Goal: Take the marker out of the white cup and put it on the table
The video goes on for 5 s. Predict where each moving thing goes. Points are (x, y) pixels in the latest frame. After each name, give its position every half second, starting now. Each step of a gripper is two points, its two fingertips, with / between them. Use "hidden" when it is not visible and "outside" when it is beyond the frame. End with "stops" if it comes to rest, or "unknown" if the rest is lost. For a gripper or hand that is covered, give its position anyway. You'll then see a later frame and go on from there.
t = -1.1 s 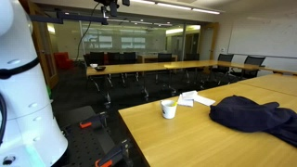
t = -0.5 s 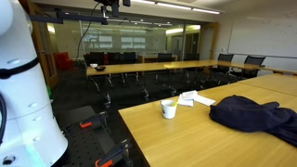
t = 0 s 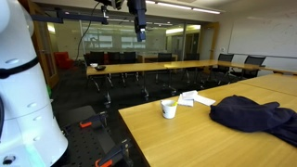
yellow marker: (171, 109) (171, 109) (171, 109) (171, 109) (171, 109) (171, 109) (171, 109) (171, 109) (173, 107) (175, 104) (177, 101)
gripper: (143, 39)/(140, 41) (155, 67)/(157, 64) (163, 83)/(167, 79) (163, 87)/(167, 83) (166, 91)/(171, 87) (168, 97)/(169, 95) (164, 99)/(167, 97) (168, 103)/(170, 101) (170, 107)/(172, 105) (173, 107)/(174, 106) (177, 98)/(178, 97)

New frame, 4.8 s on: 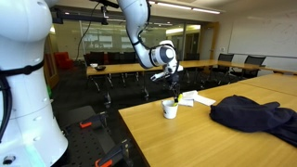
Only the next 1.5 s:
yellow marker: (176, 103) (178, 99) (179, 119) (178, 128)
gripper: (177, 102)/(178, 101) (180, 98)/(181, 97) (180, 121)/(180, 119) (180, 128)/(179, 125)

